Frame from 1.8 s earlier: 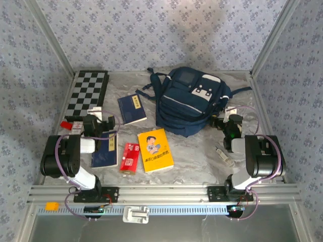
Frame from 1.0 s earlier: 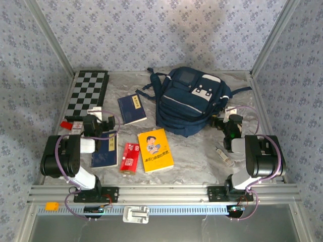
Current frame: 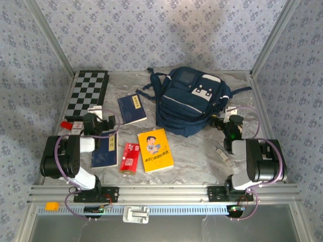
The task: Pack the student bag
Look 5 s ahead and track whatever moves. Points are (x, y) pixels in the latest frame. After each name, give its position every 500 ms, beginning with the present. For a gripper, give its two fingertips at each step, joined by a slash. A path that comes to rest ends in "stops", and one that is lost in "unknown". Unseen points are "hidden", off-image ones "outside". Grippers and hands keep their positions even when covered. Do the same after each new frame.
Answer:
navy blue backpack: (191, 101) (191, 101) (191, 101) (191, 101) (180, 98) (181, 97) (181, 97) (181, 97) (190, 99) (196, 101) (194, 102)
dark blue notebook: (132, 109) (132, 109) (132, 109) (132, 109) (125, 104) stops
robot's left gripper: (94, 117)/(110, 116) (90, 107)/(107, 105) (99, 114)/(113, 107) (123, 120)/(137, 116) (129, 122)/(142, 117) (151, 124)/(164, 120) (157, 125)/(171, 121) (159, 123)/(173, 119) (161, 116)/(175, 112) (157, 106)/(169, 103) (180, 129)/(189, 131)
robot's right gripper: (215, 115)/(232, 116) (227, 107)/(244, 113) (212, 116)/(224, 126) (190, 119)/(200, 124) (167, 120)/(179, 123) (198, 111)/(211, 119) (203, 111)/(212, 118) (206, 111)/(207, 112) (210, 116)/(210, 117) (213, 119)/(213, 119) (211, 120)/(211, 121)

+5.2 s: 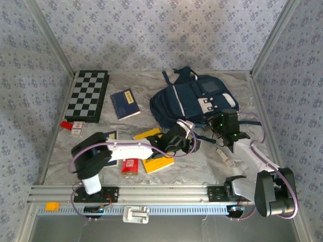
navy blue backpack: (193, 102) (192, 102) (192, 102) (192, 102) (193, 102) (192, 100) (187, 100) (186, 100) (188, 100) (189, 99) (191, 98)
robot's left gripper: (189, 137)/(198, 141) (196, 133)/(205, 137) (200, 130)/(204, 131) (201, 131)/(201, 131) (196, 131)/(196, 131) (188, 135)/(188, 135) (192, 134)/(192, 134) (193, 133)/(193, 133) (195, 131)/(195, 131) (193, 131)/(193, 131) (179, 126)/(179, 126)
robot's right gripper: (210, 120)/(210, 121) (209, 121)/(210, 121) (209, 120)/(209, 121) (209, 120)/(210, 121) (211, 118)/(211, 118) (213, 114)/(213, 114) (211, 111)/(211, 111) (209, 111)/(215, 121) (199, 119)/(203, 127) (204, 119)/(204, 119) (211, 113)/(211, 114)

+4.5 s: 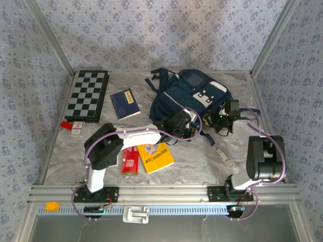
navy blue backpack: (189, 99) (191, 98) (192, 97) stops
robot's left gripper: (194, 131)/(194, 131) (179, 126)/(179, 126) (178, 124)/(178, 124) (181, 122)/(181, 122) (181, 122)/(181, 122) (177, 123)/(177, 123) (174, 128)/(175, 129) (185, 124)/(190, 127) (185, 121)/(191, 125) (188, 122)/(188, 122) (186, 121)/(186, 122)
robot's right gripper: (204, 119)/(204, 119) (211, 114)/(211, 114) (206, 109)/(212, 118) (196, 115)/(202, 126) (194, 116)/(197, 123) (197, 119)/(198, 119) (202, 117)/(202, 118) stops

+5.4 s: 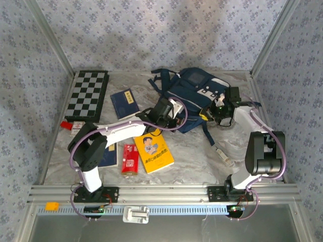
navy blue backpack: (194, 98) (191, 96) (191, 95) (190, 95) (191, 95) (190, 96) (191, 96) (193, 97) (192, 98) (184, 100) (185, 100)
robot's left gripper: (180, 122)/(180, 122) (179, 125)/(179, 125) (181, 124)/(182, 124) (182, 124)/(184, 124) (179, 124)/(179, 124) (172, 127)/(172, 127) (175, 125)/(175, 125) (178, 127)/(178, 127) (176, 130)/(176, 130) (168, 129)/(168, 129) (173, 127)/(173, 127)
robot's right gripper: (200, 115)/(201, 115) (200, 111)/(201, 111) (200, 111)/(200, 111) (200, 110)/(200, 110) (200, 110)/(201, 111) (199, 110)/(202, 113) (194, 118)/(202, 127) (189, 116)/(195, 125) (194, 123)/(194, 123) (199, 117)/(202, 120) (187, 119)/(197, 128)

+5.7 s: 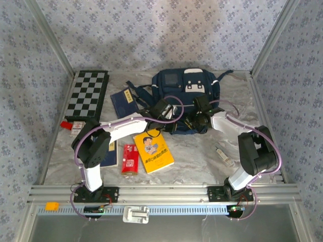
robot's left gripper: (174, 127)/(174, 127) (164, 117)/(164, 117) (153, 107)/(153, 107) (150, 107)/(155, 107) (143, 137)/(151, 136) (137, 156)/(147, 152) (141, 157)/(150, 154) (141, 155)/(149, 153) stops
robot's right gripper: (187, 123)/(189, 124) (193, 118)/(193, 118) (190, 121)/(191, 121) (183, 120)/(188, 125) (175, 134)/(186, 137) (164, 154)/(175, 154) (161, 155)/(173, 155) (159, 154)/(170, 154) (158, 152)/(168, 153) (161, 151)/(167, 152) (163, 152)/(164, 152)

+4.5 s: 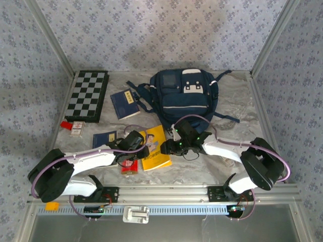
yellow book: (154, 148) (153, 147) (150, 140) (148, 128) (148, 120) (146, 116) (147, 115) (156, 106) (156, 106) (161, 109) (182, 114)
robot's left gripper: (140, 154)/(147, 152) (140, 153)/(147, 152) (129, 141)/(138, 136) (131, 133)/(137, 126) (135, 130)/(139, 124) (137, 126)/(137, 126) (137, 122)/(138, 121) (145, 114)/(145, 113) (145, 116)/(145, 115) (145, 119)/(147, 118) (150, 117)/(158, 119)
robot's right gripper: (161, 151)/(167, 152) (163, 152)/(164, 152) (159, 147)/(159, 147) (159, 130)/(159, 130) (156, 124)/(156, 124) (158, 123)/(158, 123) (160, 120)/(168, 126) (159, 115)/(165, 124) (161, 115)/(164, 119) (165, 120)/(166, 121) (193, 125)/(194, 126)

